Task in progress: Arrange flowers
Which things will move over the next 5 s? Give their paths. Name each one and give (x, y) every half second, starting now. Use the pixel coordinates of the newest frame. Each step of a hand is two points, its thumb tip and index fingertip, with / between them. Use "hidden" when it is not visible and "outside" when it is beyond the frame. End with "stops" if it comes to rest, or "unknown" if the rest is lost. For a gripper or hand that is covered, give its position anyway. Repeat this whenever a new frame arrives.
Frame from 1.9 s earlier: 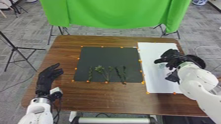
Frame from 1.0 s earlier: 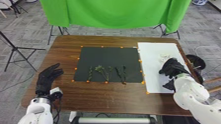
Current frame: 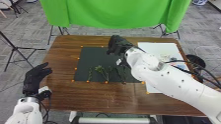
left hand: (52, 71)/(48, 63) (57, 69)/(53, 60) (58, 68)/(54, 60) (61, 68)/(57, 60) (62, 68)/(57, 59) (62, 68)/(58, 59) (63, 68)/(58, 59) (63, 69)/(58, 60) (61, 70)/(56, 61) (61, 71)/(56, 62) (62, 71)/(58, 63)
right hand: (107, 53)/(109, 48) (80, 60)/(81, 55) (78, 71)/(78, 65) (76, 72)/(77, 67) (79, 73)/(79, 67) (81, 74)/(80, 68) (82, 73)/(80, 66) (85, 69)/(81, 61) (109, 53)/(109, 41) (143, 51)/(148, 41) (160, 61)/(165, 53)

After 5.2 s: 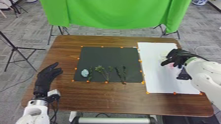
pink flower: (172, 65) hidden hidden hidden hidden hidden hidden hidden hidden hidden (89, 63)
left hand: (62, 71)/(58, 63) (63, 71)/(58, 63) (63, 72)/(59, 63) (63, 71)/(59, 63) (63, 70)/(59, 62) (63, 69)/(60, 61) (63, 67)/(59, 60) (62, 64)/(58, 58) stops
right hand: (161, 65)/(166, 58) (166, 70)/(170, 62) (168, 71)/(170, 65) (155, 69)/(155, 65) (128, 67)/(128, 63) (102, 65)/(101, 60) (92, 64)/(90, 60) (92, 64)/(91, 60) (92, 65)/(91, 60) (91, 65)/(89, 60) (90, 63)/(89, 56)

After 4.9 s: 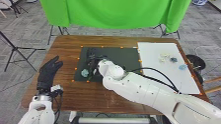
left hand: (62, 63)/(58, 56) (61, 65)/(57, 58) (60, 67)/(56, 60) (60, 68)/(56, 61) (61, 69)/(56, 62) (62, 70)/(57, 62) (62, 70)/(58, 63) (62, 71)/(58, 63) (61, 71)/(57, 63) (60, 71)/(56, 63) (62, 69)/(58, 62)
right hand: (88, 65)/(87, 59) (98, 55)/(97, 42) (107, 44)/(108, 24) (128, 44)/(130, 23) (163, 61)/(170, 47) (172, 67)/(179, 58) (173, 71)/(180, 65) (174, 71)/(180, 68) (158, 52)/(163, 48) (112, 61)/(113, 56) (104, 63)/(104, 58)

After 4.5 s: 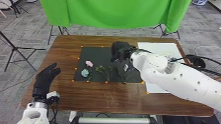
left hand: (60, 71)/(56, 63) (62, 69)/(58, 62) (63, 68)/(59, 60) (64, 68)/(61, 60) (64, 68)/(61, 60) (64, 68)/(60, 60) (63, 69)/(59, 61) (63, 70)/(59, 62) stops
right hand: (112, 61)/(113, 56) (104, 63)/(104, 58) (97, 66)/(96, 61) (94, 67)/(93, 61) (95, 68)/(94, 60) (105, 58)/(106, 49) (121, 40)/(125, 32) (144, 53)/(150, 46) (153, 60)/(159, 54) (156, 63)/(160, 58) (152, 61)/(154, 57)

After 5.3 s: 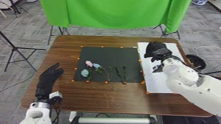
white flower: hidden (112, 51) (103, 59) (105, 62) (106, 65) (106, 65) (107, 65) (107, 65) stops
left hand: (63, 71)/(59, 63) (66, 71)/(61, 63) (67, 71)/(63, 63) stops
right hand: (145, 57)/(146, 53) (112, 53)/(112, 48) (103, 61)/(102, 56) (105, 64)/(104, 59) (106, 66)/(104, 60) (107, 65)/(105, 59) (108, 62)/(106, 56) (122, 60)/(122, 52) (138, 58)/(142, 49) (155, 56)/(162, 45) (164, 61)/(172, 51)

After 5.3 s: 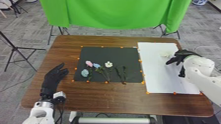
dark blue-grey flower: hidden hidden hidden (122, 56) (117, 58) (116, 60) (118, 62) (119, 62) (119, 63) stops
left hand: (68, 71)/(64, 63) (68, 71)/(64, 63) (68, 71)/(64, 63) (69, 70)/(65, 62) (70, 70)/(66, 62) (71, 70)/(67, 62) stops
right hand: (166, 64)/(174, 55) (169, 65)/(173, 58) (154, 55)/(157, 49) (130, 56)/(130, 50) (118, 61)/(116, 55) (116, 63)/(114, 57) (119, 64)/(116, 58) (121, 64)/(117, 57) (129, 61)/(127, 52) (140, 55)/(142, 44) (151, 49)/(156, 36)

